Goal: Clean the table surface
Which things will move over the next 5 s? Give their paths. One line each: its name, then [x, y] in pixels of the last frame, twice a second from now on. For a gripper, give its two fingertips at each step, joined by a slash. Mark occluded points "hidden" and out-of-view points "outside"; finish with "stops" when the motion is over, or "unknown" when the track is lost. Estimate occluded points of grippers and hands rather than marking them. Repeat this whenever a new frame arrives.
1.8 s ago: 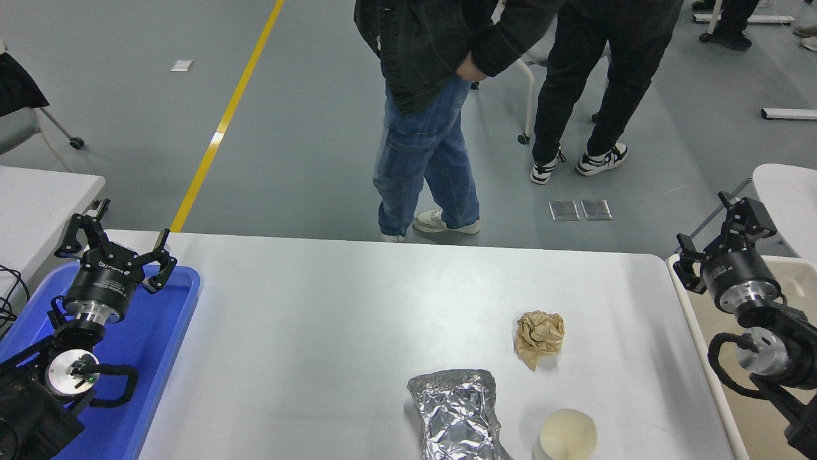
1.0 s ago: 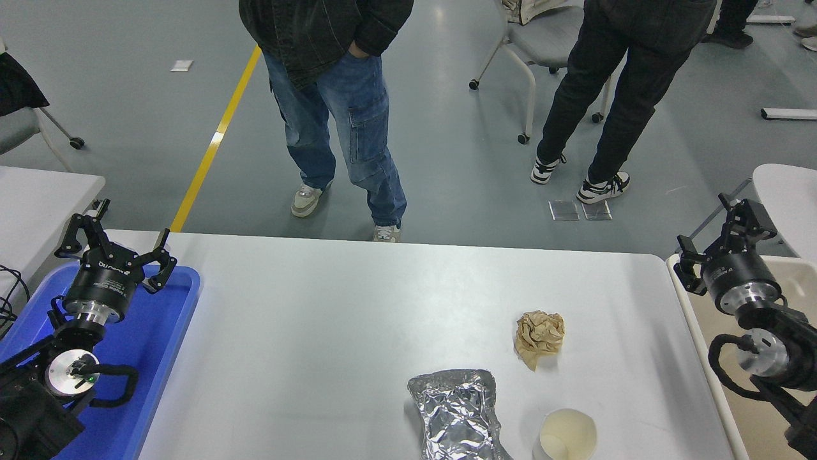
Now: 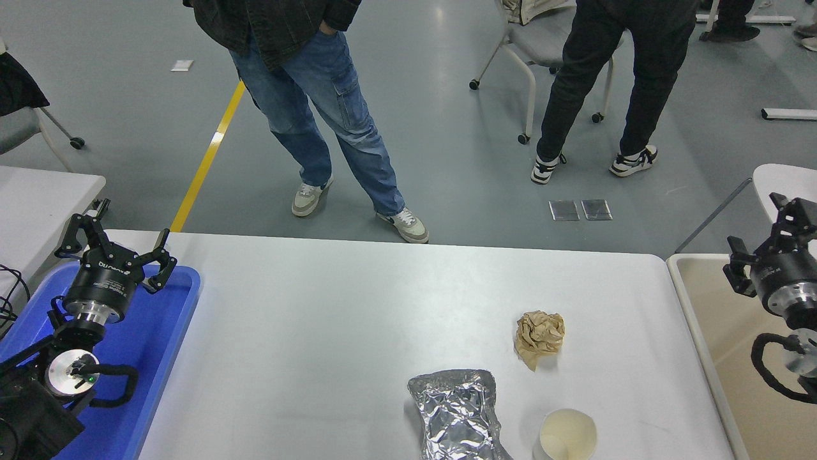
robot's right gripper: [778, 193]/[737, 232] [735, 191]/[722, 238] [731, 175]/[753, 218] [643, 206]/[686, 215] [576, 308]/[612, 286] [539, 359]/[565, 323] [548, 402]/[570, 361] [551, 437]/[571, 393] [561, 438]/[574, 411] [577, 446]/[589, 426] [590, 433]/[590, 433]

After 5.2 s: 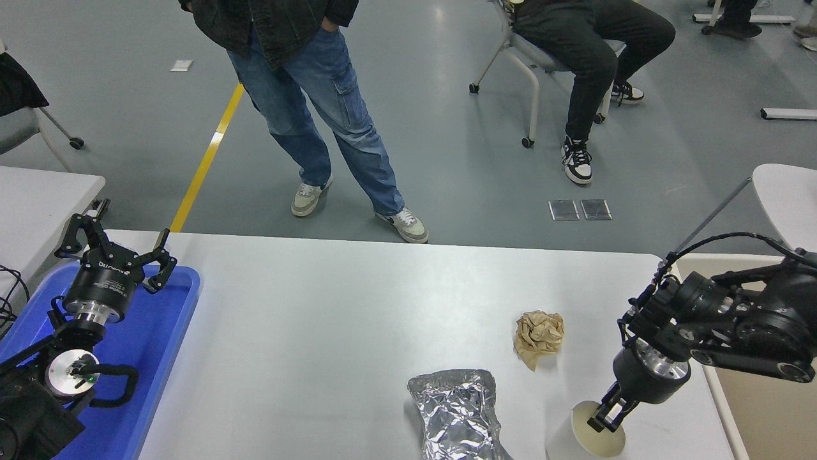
white paper cup: [585, 436] [583, 414] [587, 363] [593, 300] [620, 261] [694, 215] [769, 200] hidden hidden [800, 299] [796, 322]
robot's right gripper: [591, 432]/[591, 432] [589, 414]/[589, 414] [594, 361]/[594, 361] [599, 299]/[599, 299] [628, 265]/[628, 265] [703, 224]/[703, 224] [783, 205]/[783, 205] outside outside outside [813, 335]/[813, 335]

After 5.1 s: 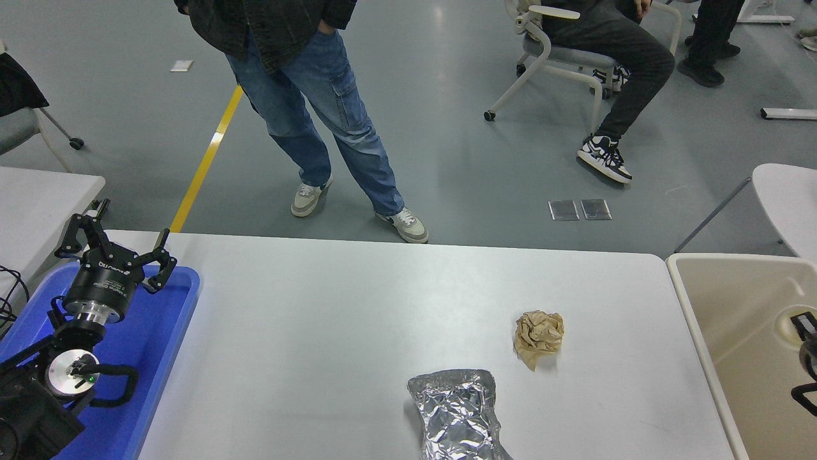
white paper cup: [795, 328] [776, 366] [770, 372] hidden hidden hidden hidden hidden hidden hidden hidden
robot's right gripper: [812, 343]/[812, 343] [791, 378]/[791, 378] [773, 375]/[790, 400] [766, 350]/[797, 398] [805, 235]/outside outside outside outside/[777, 84] [752, 138]/[714, 180] [732, 193]/[698, 231] [719, 192]/[690, 231]

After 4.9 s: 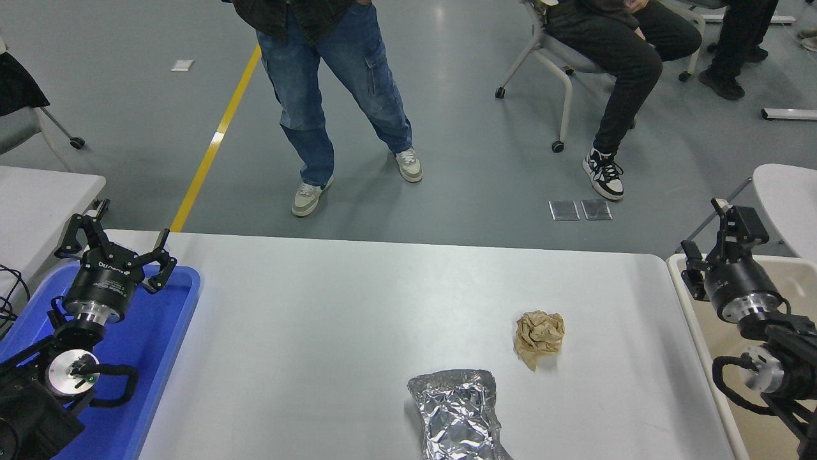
robot's right gripper: [719, 196]/[690, 235] [669, 152]/[658, 193] [577, 162]/[599, 190] [564, 260]/[600, 264] [590, 359]/[625, 352] [551, 396]/[581, 383] [518, 427]/[548, 411] [505, 444]/[537, 428] [478, 440]/[511, 425] [472, 445]/[502, 432] [480, 446]/[501, 437]

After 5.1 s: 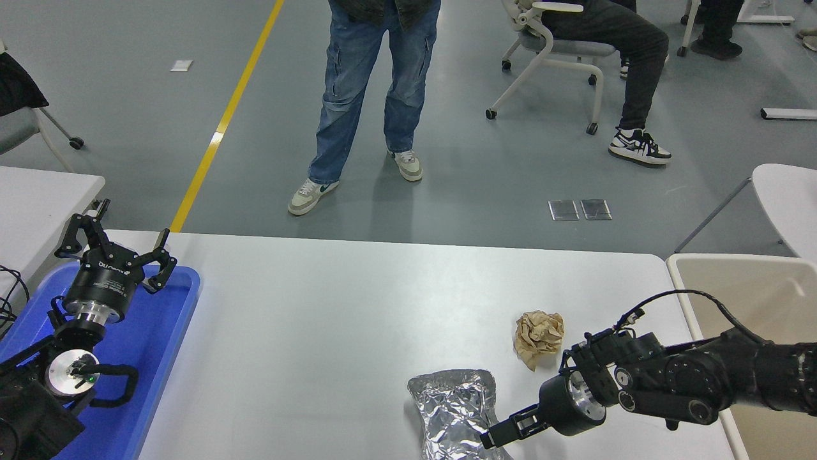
silver foil tray: [458, 422] [468, 425] [472, 423] [501, 383] [536, 331] [554, 282] [607, 222] [715, 192] [794, 218] [812, 267] [807, 316]
robot's right gripper: [483, 446]/[499, 438] [494, 441]/[494, 441] [498, 433]/[498, 433] [517, 395]/[517, 395] [553, 335]/[553, 335] [576, 284]/[576, 284] [624, 231]/[624, 231] [731, 206]/[731, 206] outside outside outside

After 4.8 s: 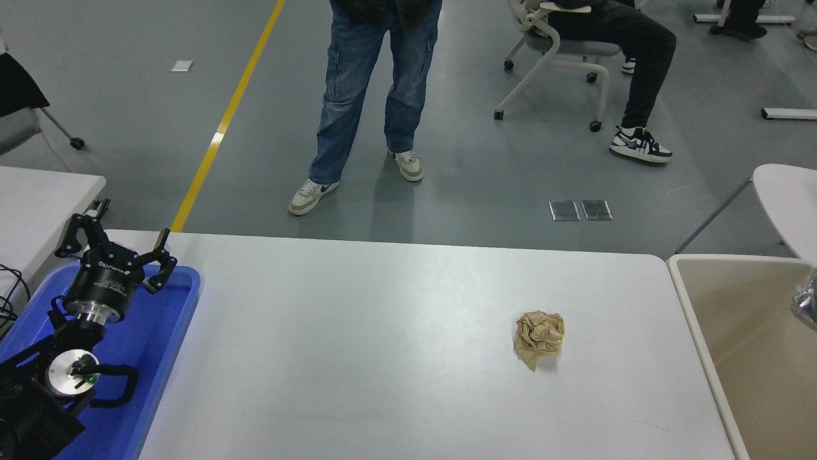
silver foil tray: [812, 302] [801, 336] [793, 346] [753, 378] [729, 397] hidden hidden hidden hidden hidden hidden
robot's right gripper: outside outside outside outside [816, 342]/outside outside outside [815, 61]/[785, 117] [792, 53]/[744, 106] [727, 139]/[688, 182] [712, 166]/[676, 207]

